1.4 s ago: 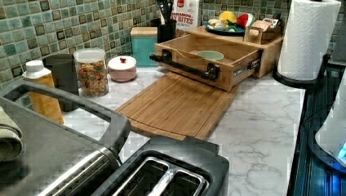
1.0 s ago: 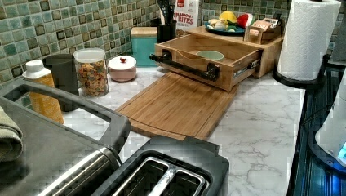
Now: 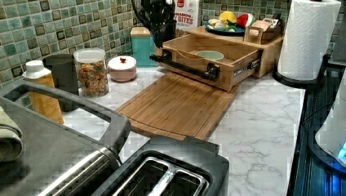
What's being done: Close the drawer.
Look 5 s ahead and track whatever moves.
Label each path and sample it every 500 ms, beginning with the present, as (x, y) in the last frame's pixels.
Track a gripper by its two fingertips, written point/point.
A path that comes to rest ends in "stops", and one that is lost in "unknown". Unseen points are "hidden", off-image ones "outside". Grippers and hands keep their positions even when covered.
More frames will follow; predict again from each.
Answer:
wooden drawer with black handle: (208, 58) (208, 58) (208, 58) (209, 58) (209, 58) (211, 57) (214, 55) (227, 50) (230, 48) (232, 47) (233, 47)
black robot gripper: (158, 47)/(161, 47) (152, 63)/(156, 63) (150, 73)/(154, 73) (159, 72)/(163, 71) (168, 71)/(172, 70) (174, 65)/(178, 65) (176, 57)/(179, 57) (195, 51)/(198, 51) (202, 52)/(205, 52) (205, 55)/(208, 55) (206, 56)/(209, 56)

